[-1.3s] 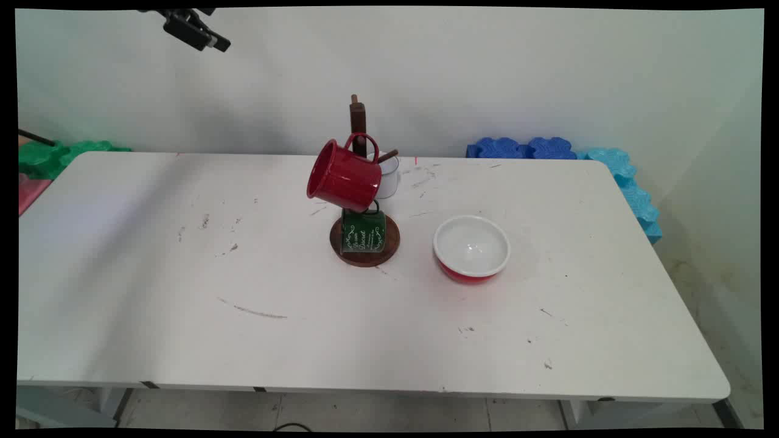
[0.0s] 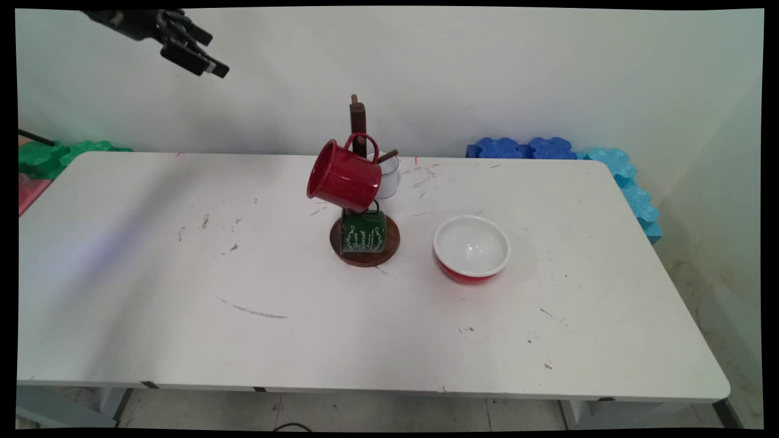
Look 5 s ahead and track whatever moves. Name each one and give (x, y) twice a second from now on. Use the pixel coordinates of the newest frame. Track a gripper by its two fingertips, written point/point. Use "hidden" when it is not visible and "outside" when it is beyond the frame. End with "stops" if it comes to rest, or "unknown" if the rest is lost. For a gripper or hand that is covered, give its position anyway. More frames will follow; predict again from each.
black robot gripper: (226, 72)/(211, 40) (232, 96)/(219, 64) (238, 120)/(227, 88) (244, 143)/(236, 112) (257, 158)/(248, 126) (273, 169)/(262, 139) (294, 171)/(279, 146) (312, 175)/(298, 155) (330, 179)/(316, 163) (344, 182)/(331, 170) (351, 184)/(336, 173)

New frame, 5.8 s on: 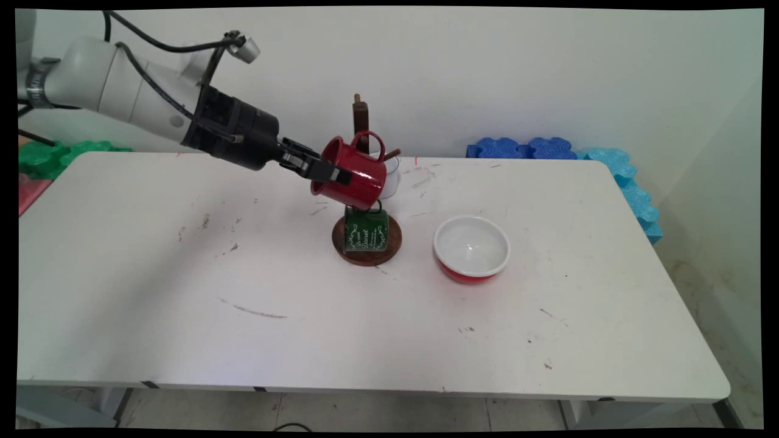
red mug: (351, 172) (352, 172) (352, 172) (352, 171) (353, 170) (353, 171) (348, 176) (338, 182) (319, 185) (292, 182) (271, 179)
black robot gripper: (351, 178)/(348, 175) (352, 178)/(349, 176) (352, 179)/(349, 176) (353, 179)/(351, 176) (353, 179)/(350, 176) (352, 179)/(349, 177) (345, 185)/(343, 181) (335, 191)/(332, 187) (314, 193)/(313, 189) (283, 192)/(283, 187) (261, 191)/(261, 186)

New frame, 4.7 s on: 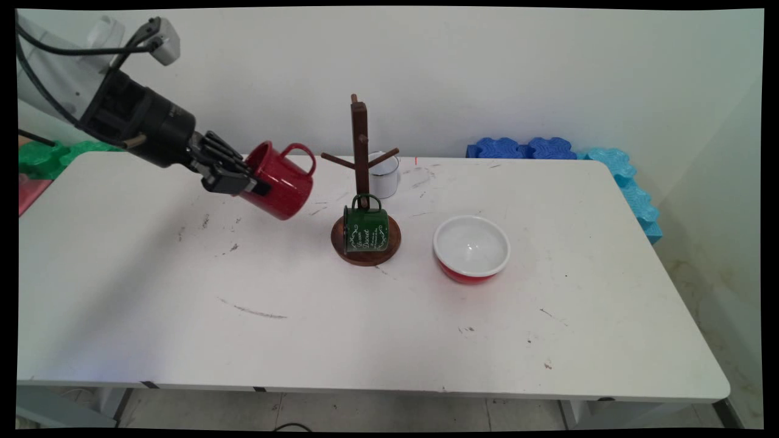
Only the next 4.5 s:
red mug: (279, 180) (263, 179) (248, 178) (255, 184) (262, 190) (270, 195) (277, 198) stops
black robot gripper: (269, 191)/(269, 186) (253, 191)/(254, 186) (237, 191)/(239, 186) (243, 198)/(245, 193) (249, 204)/(251, 199) (257, 210)/(259, 205) (265, 212)/(267, 207) (267, 216)/(271, 206) (264, 222)/(273, 203) (261, 229)/(275, 199)

